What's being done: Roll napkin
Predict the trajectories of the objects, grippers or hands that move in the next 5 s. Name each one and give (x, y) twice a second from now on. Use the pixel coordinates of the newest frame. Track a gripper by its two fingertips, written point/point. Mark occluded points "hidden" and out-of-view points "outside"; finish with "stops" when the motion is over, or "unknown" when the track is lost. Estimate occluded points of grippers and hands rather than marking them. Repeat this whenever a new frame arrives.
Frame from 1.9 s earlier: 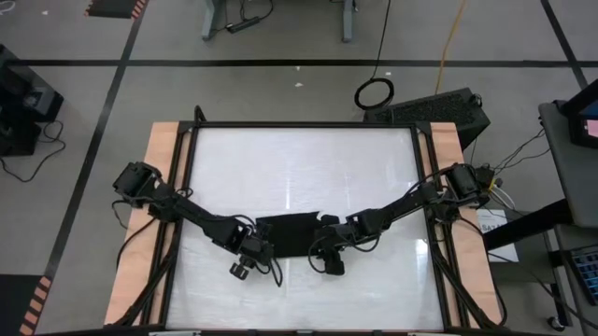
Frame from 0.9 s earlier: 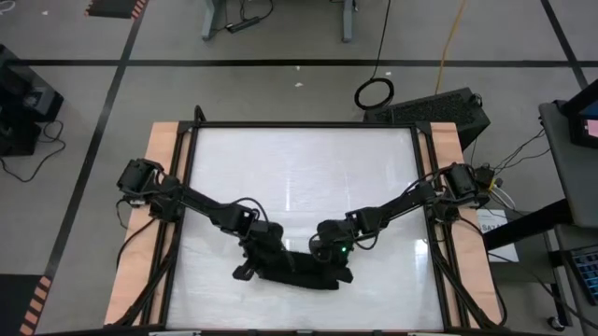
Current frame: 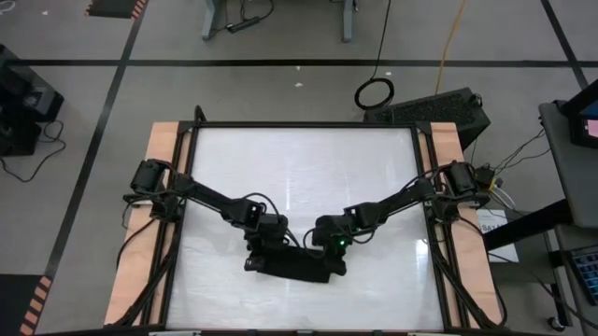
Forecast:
robot's left gripper: (261, 266)/(261, 266) (261, 265)/(260, 266) (261, 265)/(261, 266) (261, 263)/(261, 264) (267, 255)/(265, 262) (266, 252)/(261, 262) (268, 257)/(261, 267) (267, 252)/(261, 264) (265, 264)/(265, 265) (260, 271)/(260, 271) (256, 269)/(256, 269)
robot's right gripper: (322, 269)/(322, 269) (330, 272)/(328, 262) (325, 287)/(320, 271) (323, 282)/(321, 266) (323, 276)/(322, 266) (324, 270)/(324, 269) (325, 270)/(325, 270) (324, 270)/(324, 269) (326, 275)/(326, 275) (328, 287)/(328, 287) (322, 289)/(322, 289)

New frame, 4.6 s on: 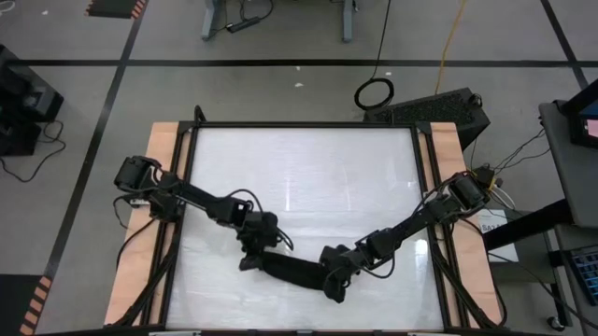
robot's left gripper: (260, 269)/(259, 270) (256, 269)/(256, 270) (253, 269)/(253, 270) (255, 268)/(256, 268) (257, 265)/(257, 265) (258, 263)/(258, 263) (258, 262)/(258, 263) (257, 262)/(257, 264) (251, 245)/(248, 255) (268, 255)/(262, 269) (263, 263)/(257, 276)
robot's right gripper: (327, 287)/(327, 287) (322, 288)/(322, 288) (335, 290)/(338, 286) (330, 308)/(328, 300) (314, 289)/(312, 281) (313, 284)/(311, 275) (315, 274)/(313, 266) stops

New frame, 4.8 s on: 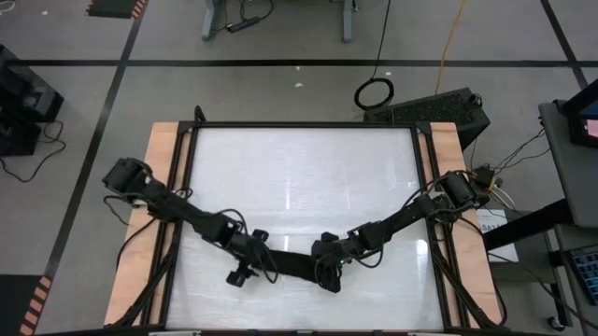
black cloth napkin: (287, 264) (288, 265) (290, 266) (290, 258) (291, 250) (293, 242) (296, 234) (295, 235) stops
robot's left gripper: (266, 262)/(259, 275) (262, 260)/(259, 269) (259, 265)/(258, 266) (260, 263)/(260, 264) (260, 256)/(259, 259) (265, 226)/(264, 237) (263, 217)/(261, 229) (244, 190)/(244, 202) (236, 190)/(237, 198) (242, 196)/(243, 202) (241, 196)/(243, 203)
robot's right gripper: (315, 275)/(315, 268) (314, 275)/(315, 269) (318, 281)/(316, 273) (316, 287)/(313, 271) (313, 270)/(314, 259) (315, 260)/(317, 251) (318, 250)/(319, 242) (335, 231)/(336, 221) (369, 211)/(369, 202) stops

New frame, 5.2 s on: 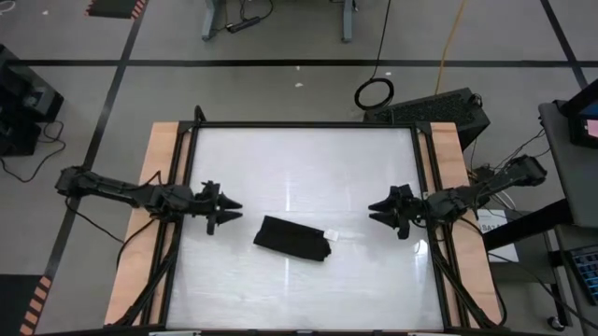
black cloth napkin: (292, 238) (292, 238) (293, 238) (294, 237) (289, 242) (289, 270) (294, 280) (300, 284) stops
robot's left gripper: (243, 207)/(242, 215) (250, 212)/(248, 223) (260, 248)/(255, 259) (266, 239)/(261, 254) (265, 248)/(262, 255) (259, 278)/(259, 278) (263, 271)/(263, 271) (273, 271)/(273, 271) (278, 272)/(278, 272) (279, 269)/(279, 269) (287, 259)/(287, 262)
robot's right gripper: (369, 215)/(368, 209) (366, 211)/(363, 197) (331, 263)/(328, 248) (318, 265)/(318, 250) (317, 261)/(319, 248) (320, 282)/(320, 280) (321, 298)/(321, 297) (324, 302)/(323, 298) (331, 304)/(326, 291) (329, 311)/(325, 299) (332, 306)/(331, 294)

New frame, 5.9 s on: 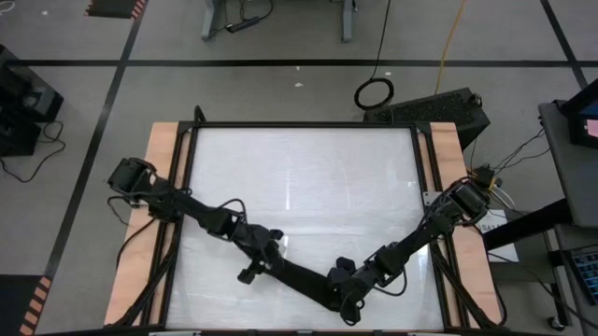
black cloth napkin: (305, 282) (305, 280) (307, 274) (304, 261) (302, 236) (304, 214) (304, 205) stops
robot's left gripper: (282, 267)/(277, 276) (282, 264)/(277, 273) (285, 260)/(281, 268) (288, 249)/(285, 257) (289, 218)/(288, 227) (280, 218)/(280, 226) (266, 219)/(266, 228) (245, 204)/(244, 214) (218, 177)/(219, 186) (231, 191)/(231, 197) (233, 191)/(235, 197)
robot's right gripper: (331, 304)/(330, 291) (331, 303)/(331, 291) (330, 303)/(327, 289) (318, 287)/(316, 274) (304, 256)/(307, 245) (295, 223)/(302, 217) (286, 209)/(294, 205) (309, 199)/(314, 187) (364, 188)/(367, 174) (366, 199)/(367, 189) (366, 204)/(367, 195)

